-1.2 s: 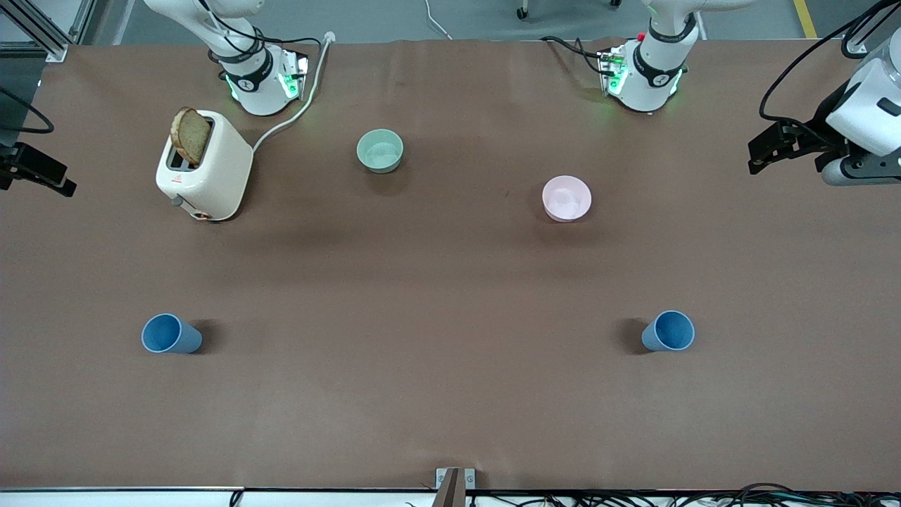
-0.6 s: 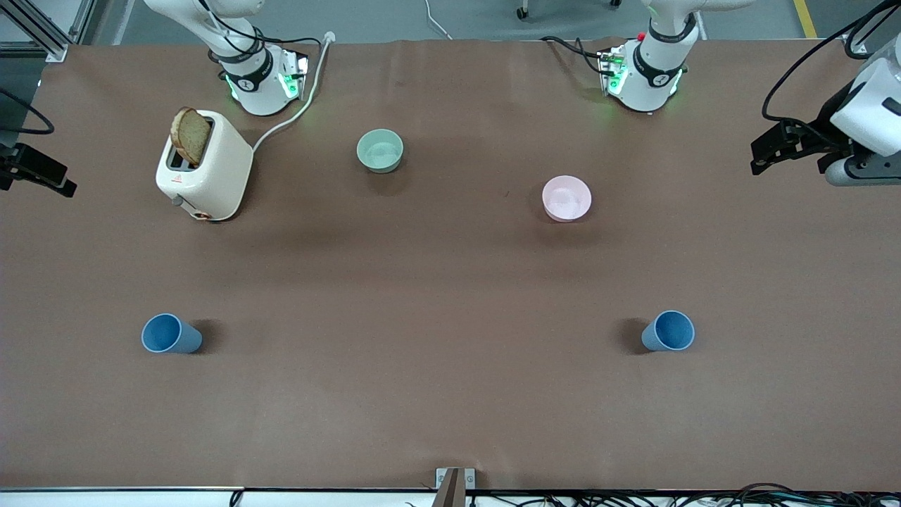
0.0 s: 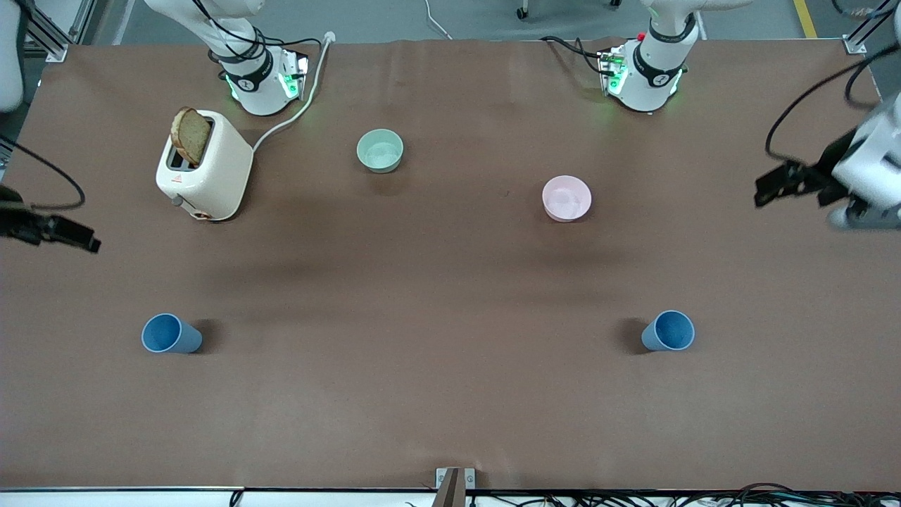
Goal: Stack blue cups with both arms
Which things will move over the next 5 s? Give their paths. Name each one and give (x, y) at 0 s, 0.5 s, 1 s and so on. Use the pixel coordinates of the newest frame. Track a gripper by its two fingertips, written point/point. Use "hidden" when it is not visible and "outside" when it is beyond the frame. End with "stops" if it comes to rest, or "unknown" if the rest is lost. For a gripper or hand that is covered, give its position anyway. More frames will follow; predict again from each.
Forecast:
blue cup: (170, 334) (170, 334) (170, 334) (169, 334) (166, 335) (156, 330) (184, 294) (214, 257) (287, 254) (364, 254) (440, 255)
blue cup: (669, 331) (669, 331) (669, 331) (669, 331) (669, 331) (666, 327) (587, 299) (504, 269) (490, 266) (482, 265) (474, 265)
robot's left gripper: (758, 204)/(815, 203) (714, 290)/(760, 288) (683, 306)/(723, 304) (679, 313)/(710, 312) (679, 328)/(700, 327) (682, 326)/(684, 326) (650, 309)/(652, 308) (521, 262)/(523, 260) (477, 256)/(480, 254) (482, 268)/(502, 253) (592, 243)/(637, 221)
robot's right gripper: (40, 233)/(94, 240) (91, 313)/(136, 320) (111, 330)/(153, 331) (142, 331)/(165, 331) (145, 333)/(146, 333) (129, 328)/(131, 329) (152, 275)/(154, 275) (188, 251)/(190, 251) (267, 245)/(269, 245) (326, 244)/(328, 244) (425, 250)/(426, 251)

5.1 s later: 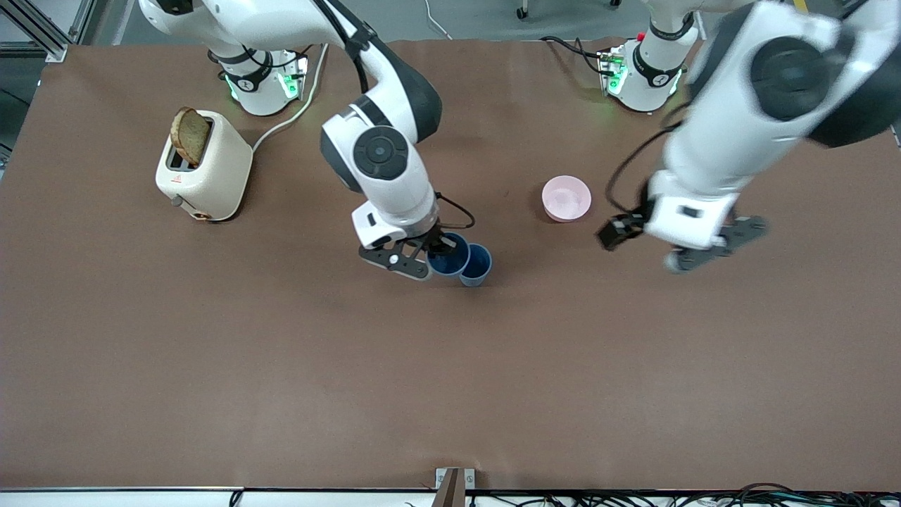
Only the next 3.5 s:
blue cup: (449, 255) (466, 254) (471, 255) stops
robot's left gripper: (610, 244)/(657, 222) (784, 222)/(845, 208) (797, 188)/(863, 183) (793, 177)/(858, 174) (789, 179)/(853, 178) (785, 179)/(849, 178) (779, 179)/(842, 179) (778, 177)/(841, 177)
robot's right gripper: (429, 250)/(431, 251) (443, 247)/(445, 247) (448, 248)/(450, 248) (451, 252)/(455, 254) (432, 252)/(463, 262) (260, 249)/(310, 264) (87, 220)/(141, 234) (3, 190)/(61, 201)

